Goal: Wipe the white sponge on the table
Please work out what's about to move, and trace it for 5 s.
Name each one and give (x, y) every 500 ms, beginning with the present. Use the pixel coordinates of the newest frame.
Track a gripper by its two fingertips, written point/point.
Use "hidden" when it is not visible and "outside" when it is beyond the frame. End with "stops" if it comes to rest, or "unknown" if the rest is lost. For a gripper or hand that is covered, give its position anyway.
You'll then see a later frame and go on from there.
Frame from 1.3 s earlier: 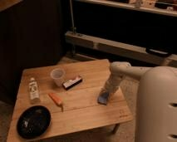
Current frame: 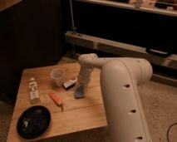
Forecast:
blue sponge: (79, 92) (71, 102) (76, 112) (87, 113) (96, 112) (100, 105) (105, 99) (99, 92) (89, 89) (78, 95) (73, 107)
robot gripper: (75, 90)/(83, 93) (65, 101)/(76, 102) (71, 109)/(81, 112) (82, 110)/(92, 113) (92, 109)/(101, 113) (96, 102)/(105, 106) (101, 96)/(109, 99) (95, 90)/(103, 93) (85, 87)/(93, 89) (73, 93)/(82, 95) (68, 104)/(78, 106)

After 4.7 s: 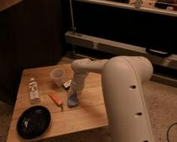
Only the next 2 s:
blue sponge: (73, 100) (73, 112) (87, 117) (97, 117) (103, 107)
robot gripper: (68, 98)/(78, 100) (69, 109)/(78, 111) (82, 114)/(92, 117) (93, 114)/(102, 118) (99, 105)/(108, 108)

